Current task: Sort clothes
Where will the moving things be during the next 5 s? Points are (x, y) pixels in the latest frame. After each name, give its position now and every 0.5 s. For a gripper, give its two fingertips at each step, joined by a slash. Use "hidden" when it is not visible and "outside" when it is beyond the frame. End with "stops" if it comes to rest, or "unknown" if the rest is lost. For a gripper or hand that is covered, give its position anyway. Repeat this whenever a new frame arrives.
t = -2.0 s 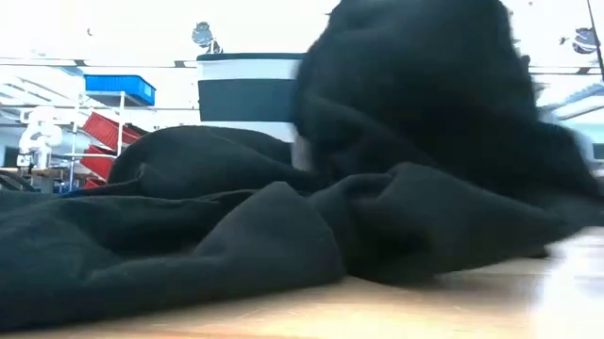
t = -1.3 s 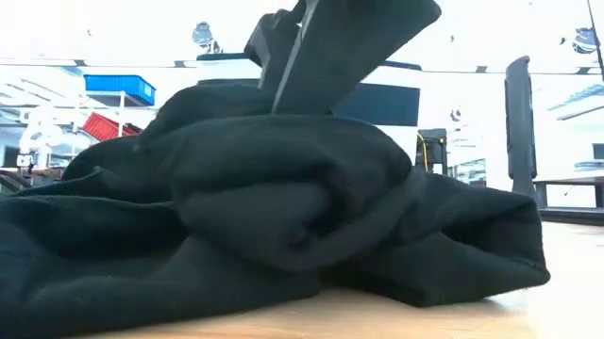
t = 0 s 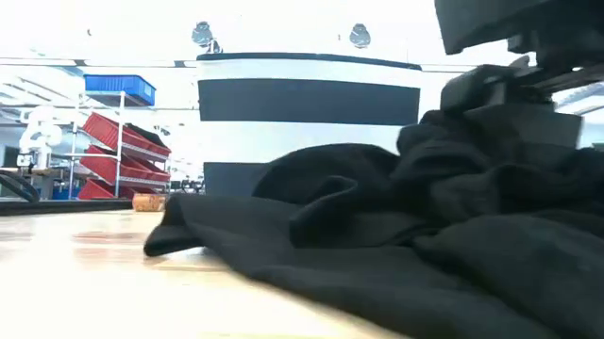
black garment: (448, 235) (472, 235) (458, 231) (454, 227) (455, 224) (477, 198) (434, 157) (380, 118) (356, 58) (361, 29) (401, 19)
robot's right gripper: outside/(556, 271) outside/(537, 276) (510, 209)/(456, 220) outside/(451, 320) outside/(486, 330) (582, 239)/(570, 236) outside/(440, 1) outside outside outside outside

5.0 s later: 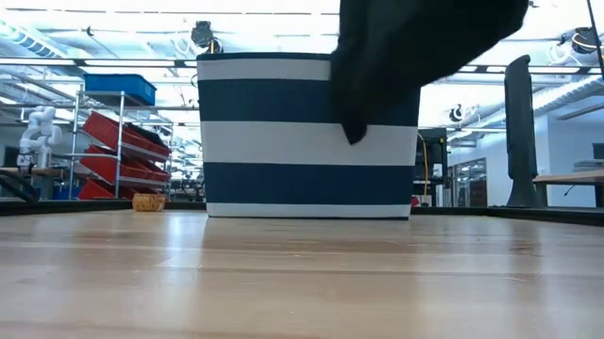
black garment: (401, 19) (363, 28) (320, 42) (318, 34) (316, 11) hidden hidden hidden hidden hidden hidden
robot's right gripper: outside outside outside outside outside outside (293, 71)/(293, 73) (327, 152)/(327, 153) (331, 146)/(333, 148) (332, 98)/(336, 105) (347, 49)/(349, 62)

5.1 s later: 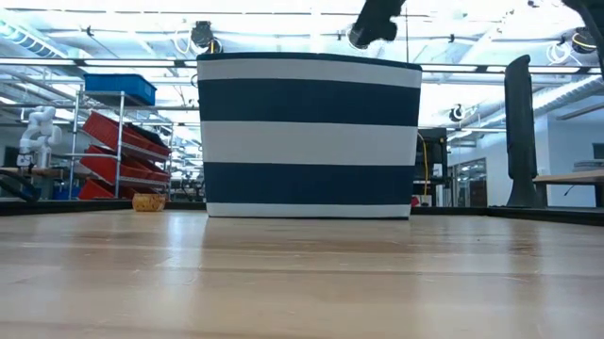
robot's left gripper: outside outside outside outside (133, 16)/outside (132, 11)/outside outside (117, 6)/outside (104, 13)/outside (98, 39)/(57, 7) (99, 43)/(60, 11)
robot's right gripper: (354, 37)/(355, 52) outside outside outside/(484, 9) (473, 3)/(457, 31) (471, 19)/(453, 46) (474, 20)/(454, 49) (455, 46)/(441, 74) (448, 60)/(434, 86) (437, 69)/(427, 94) (440, 72)/(433, 91)

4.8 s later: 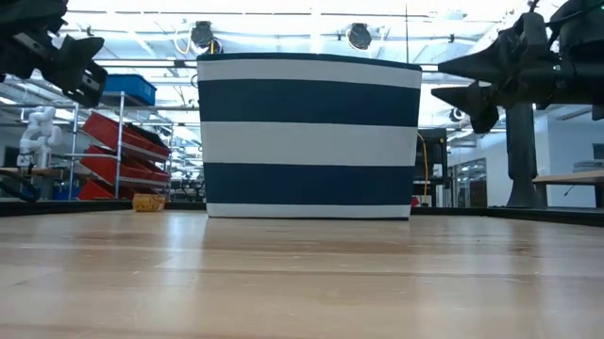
robot's left gripper: (100, 43)/(61, 11) (101, 43)/(63, 12) (104, 44)/(66, 15) (114, 48)/(81, 24) (122, 50)/(95, 35) (122, 49)/(94, 34) (129, 53)/(105, 39) (161, 83)/(157, 76) (163, 89)/(162, 83) stops
robot's right gripper: (433, 80)/(427, 101) (447, 89)/(443, 103) (459, 99)/(453, 110) (469, 121)/(460, 129) (480, 137)/(468, 145) (480, 137)/(468, 145) (485, 91)/(472, 104) (488, 71)/(475, 87) (482, 76)/(470, 90) (477, 80)/(467, 93) (477, 80)/(467, 93)

